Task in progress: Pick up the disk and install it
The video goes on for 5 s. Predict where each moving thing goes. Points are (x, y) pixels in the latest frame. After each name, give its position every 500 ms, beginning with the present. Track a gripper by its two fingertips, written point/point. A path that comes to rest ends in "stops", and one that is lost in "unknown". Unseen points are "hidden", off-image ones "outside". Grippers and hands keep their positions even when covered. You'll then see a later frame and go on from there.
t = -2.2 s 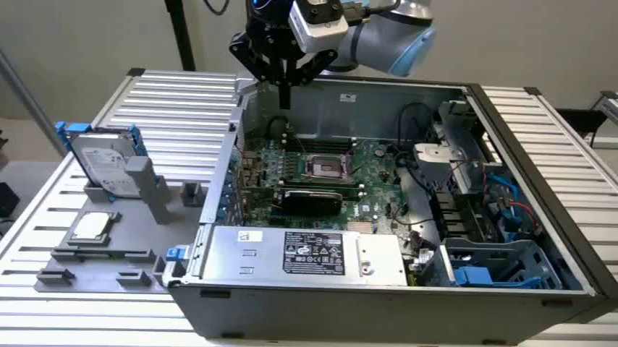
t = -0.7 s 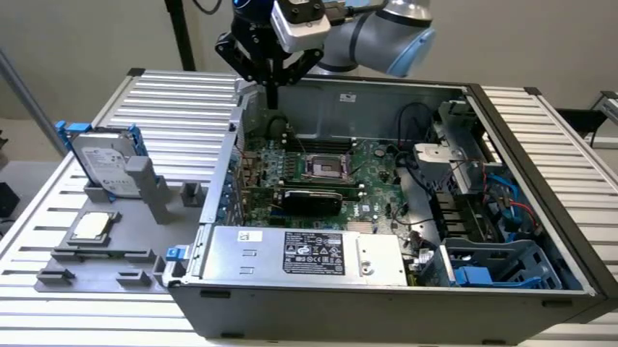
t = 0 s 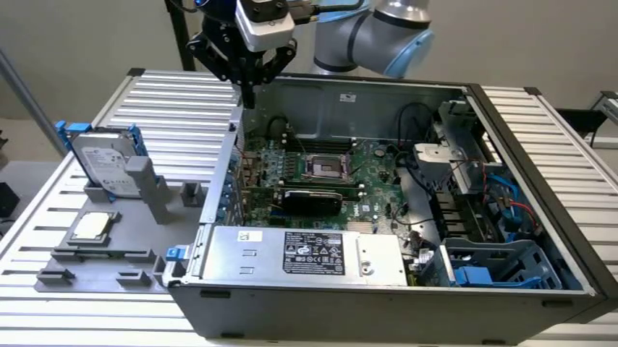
gripper: (255, 104)/(255, 104) (239, 104)/(238, 104) (222, 104)/(222, 104) (206, 104)/(205, 104) (189, 105)/(189, 105) (173, 106)/(172, 106) (156, 107)/(156, 107) (140, 108)/(139, 108) (123, 109)/(123, 109) (106, 109)/(106, 109) (90, 108)/(89, 108)

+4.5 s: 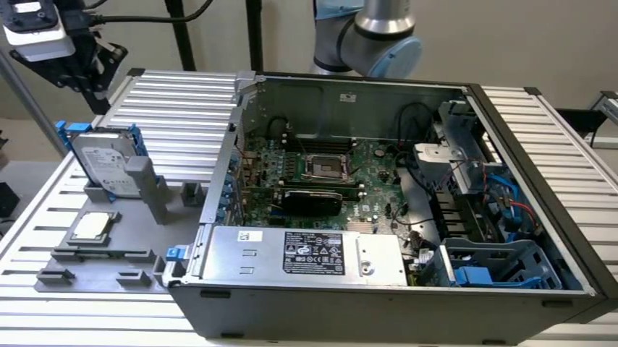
gripper: (106, 109)/(106, 109) (90, 108)/(89, 108) (78, 104)/(78, 104) (70, 100)/(70, 100) stops

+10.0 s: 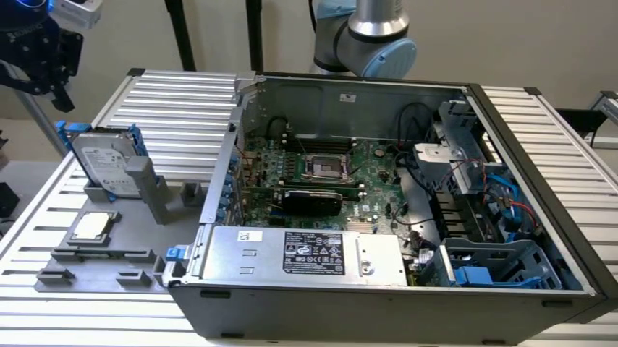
gripper: (66, 107)/(66, 107) (66, 107)/(66, 108) (66, 108)/(66, 108) (66, 108)/(66, 108) (67, 109)/(66, 109) (71, 110)/(71, 110) (75, 111)/(72, 114) (81, 112)/(72, 123) (85, 112)/(72, 131) (89, 112)/(71, 138) (92, 117)/(74, 143)

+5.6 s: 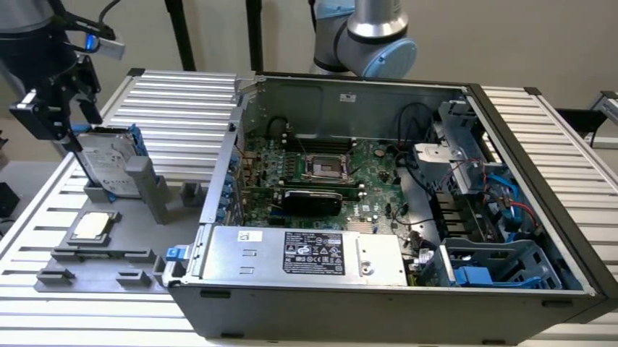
gripper: (94, 122)/(76, 148) (95, 127)/(77, 153) (97, 131)/(79, 157) (97, 132)/(81, 158) (96, 132)/(81, 159) (96, 135)/(82, 158) (95, 138)/(85, 157) (95, 139)/(85, 156) (94, 141)/(86, 155) stops

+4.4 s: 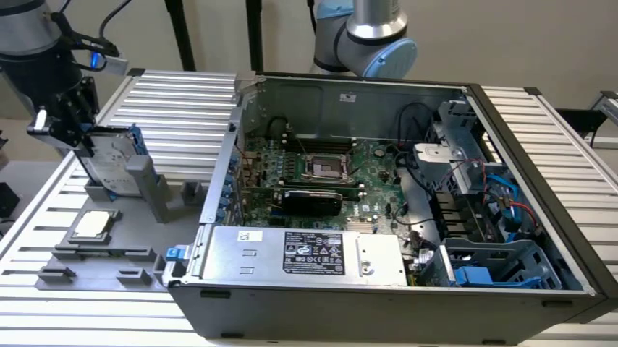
hard disk in blue caddy: (112, 161) (111, 161) (111, 162) (110, 162) (110, 163) (110, 163) (110, 161) (109, 156) (107, 147) (109, 135) (114, 124)
gripper: (94, 143)/(87, 154) (93, 144)/(87, 154) (92, 145)/(86, 156) (91, 147)/(85, 158) (91, 147)/(85, 158) (91, 147)/(85, 158) (91, 147)/(85, 157) (88, 141)/(82, 151) (82, 130)/(76, 140) (79, 118)/(72, 128) (79, 105)/(72, 115)

